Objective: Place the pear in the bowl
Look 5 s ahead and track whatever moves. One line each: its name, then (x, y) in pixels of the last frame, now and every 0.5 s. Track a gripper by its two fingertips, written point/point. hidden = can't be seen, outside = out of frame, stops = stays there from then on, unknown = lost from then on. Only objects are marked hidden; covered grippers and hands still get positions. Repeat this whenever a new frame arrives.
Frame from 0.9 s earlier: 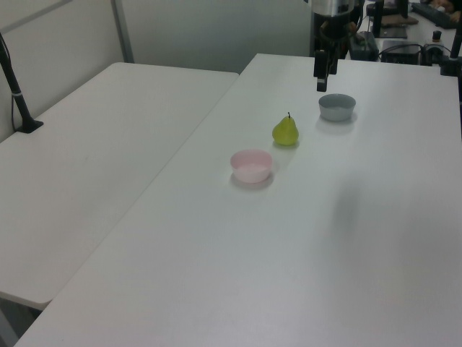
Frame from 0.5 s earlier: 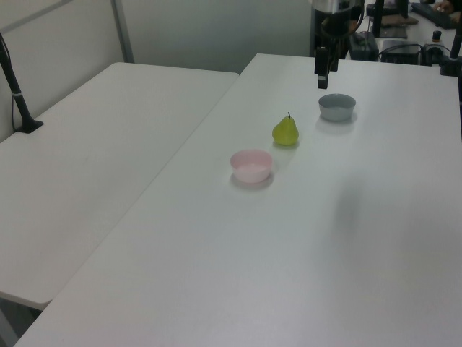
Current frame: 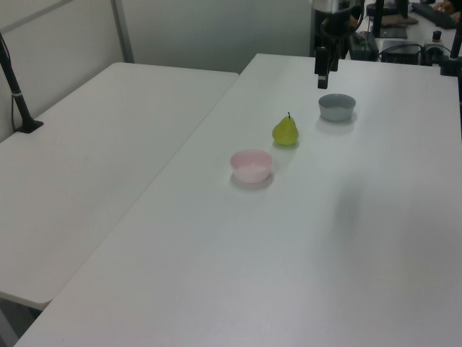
green pear: (285, 132) (285, 132) (285, 132) (285, 132) (285, 132) (285, 132) (283, 131) (282, 127) (266, 113) (254, 129) (254, 148)
gripper: (332, 71)/(323, 87) (332, 71)/(323, 87) (325, 69)/(319, 85) (307, 80)/(298, 95) (295, 108)/(287, 123) (291, 118)/(284, 134) (287, 123)/(283, 134) (286, 119)/(282, 130) (272, 101)/(267, 111) (258, 121)/(253, 132) (258, 139)/(254, 151)

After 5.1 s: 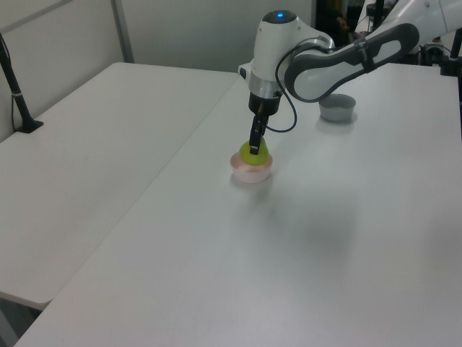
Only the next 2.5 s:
green pear: (254, 151) (257, 160) stops
gripper: (258, 142)/(254, 153) (259, 151)/(255, 162) (260, 132)/(253, 151) (295, 79)/(286, 96) (331, 55)/(321, 69) (342, 55)/(333, 69)

